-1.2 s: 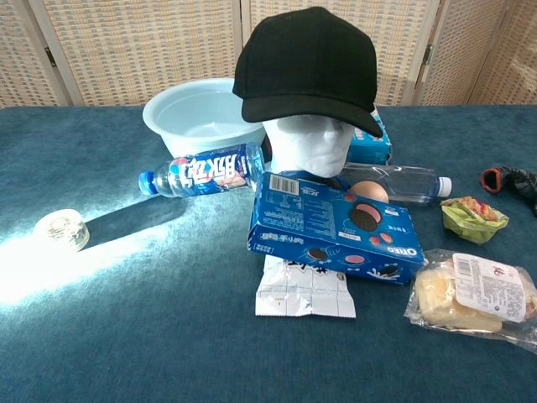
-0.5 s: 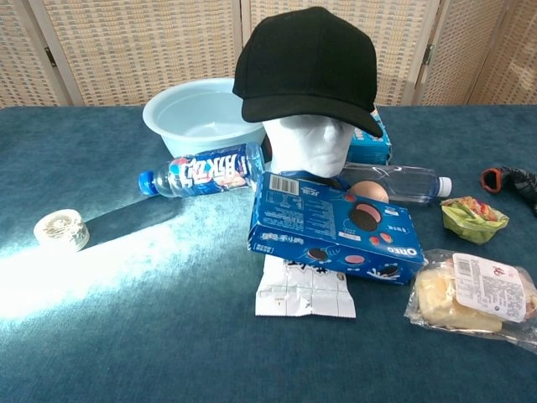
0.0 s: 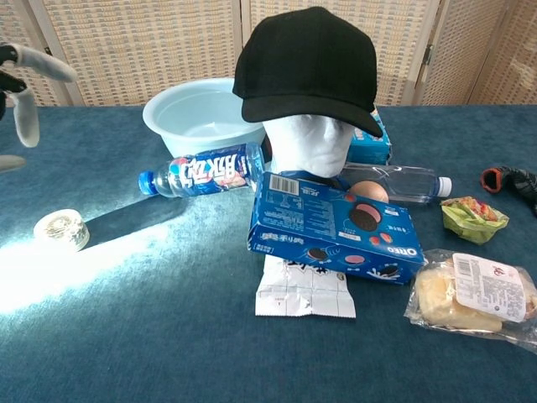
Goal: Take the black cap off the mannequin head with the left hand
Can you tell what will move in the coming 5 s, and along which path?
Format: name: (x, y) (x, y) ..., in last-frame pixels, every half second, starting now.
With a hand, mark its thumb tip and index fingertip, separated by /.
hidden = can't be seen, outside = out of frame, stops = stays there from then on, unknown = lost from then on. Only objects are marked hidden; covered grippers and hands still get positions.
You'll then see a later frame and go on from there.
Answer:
black baseball cap: (307, 70) (307, 70) (307, 70) (309, 69) (311, 67) (309, 65) (306, 64) (308, 58) (311, 46) (294, 32) (225, 21)
left robot hand: (23, 161)/(74, 77) (143, 138)/(183, 80) (232, 133)/(270, 82) (287, 135)/(321, 90) (314, 124)/(333, 90) (312, 114)/(313, 93) (306, 89)/(296, 77) (308, 53)/(297, 37) (310, 23)/(297, 5) outside outside

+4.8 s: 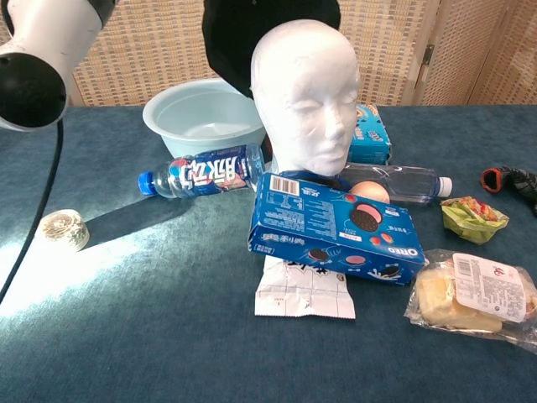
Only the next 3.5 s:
black baseball cap: (272, 25) (171, 17) (84, 52) (53, 103) (60, 133) (67, 143) (66, 155) (65, 167)
left robot hand: outside outside outside (24, 80)/(10, 63) (50, 117)/(39, 104) (70, 171)/(84, 139) (45, 204)/(87, 130) (14, 207)/(60, 128)

